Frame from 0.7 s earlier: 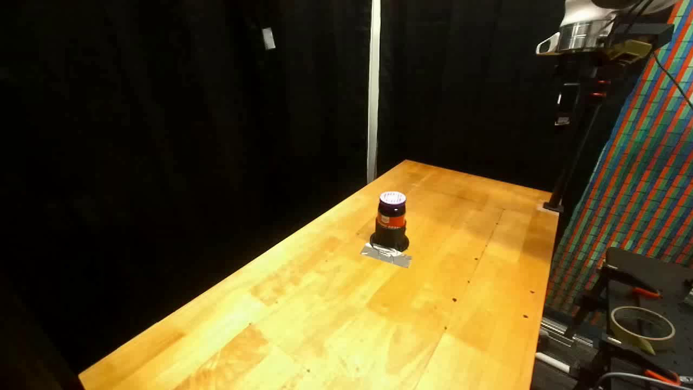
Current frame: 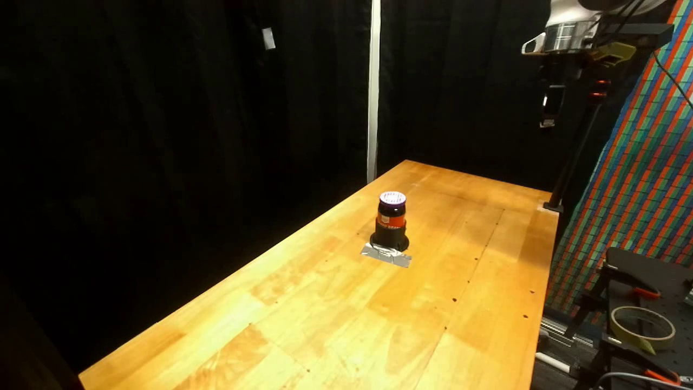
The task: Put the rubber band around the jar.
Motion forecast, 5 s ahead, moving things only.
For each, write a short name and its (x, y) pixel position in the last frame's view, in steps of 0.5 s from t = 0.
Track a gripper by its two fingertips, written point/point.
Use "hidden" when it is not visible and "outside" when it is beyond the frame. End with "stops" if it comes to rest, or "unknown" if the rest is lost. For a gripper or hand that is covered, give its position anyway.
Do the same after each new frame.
thin rubber band: (547, 121) (474, 138) (420, 159) (388, 179) (382, 194) (386, 203) (391, 207) (397, 209) stops
gripper: (545, 130)/(546, 136) (474, 145)/(473, 154) (421, 163)/(412, 172) (394, 179)/(381, 190) (387, 195)/(374, 208) (395, 201)/(384, 218) (398, 200)/(388, 218) (409, 199)/(400, 217) (416, 205)/(408, 223) (412, 215)/(407, 225) (420, 218)/(418, 222)

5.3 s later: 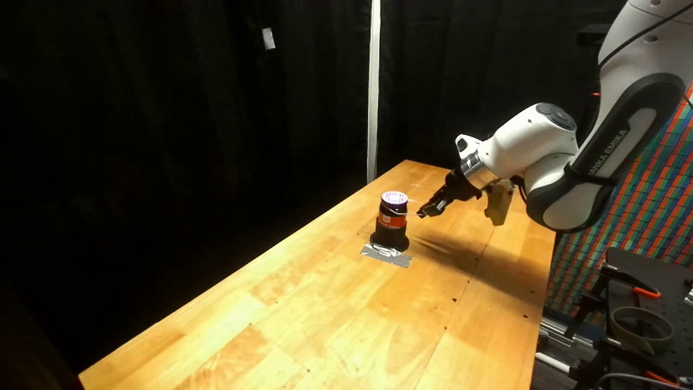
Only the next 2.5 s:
gripper: (422, 212)/(419, 216) (421, 222)/(418, 226) (423, 219)/(419, 223) (415, 198)/(411, 202) (430, 179)/(419, 189) (456, 146)/(439, 167)

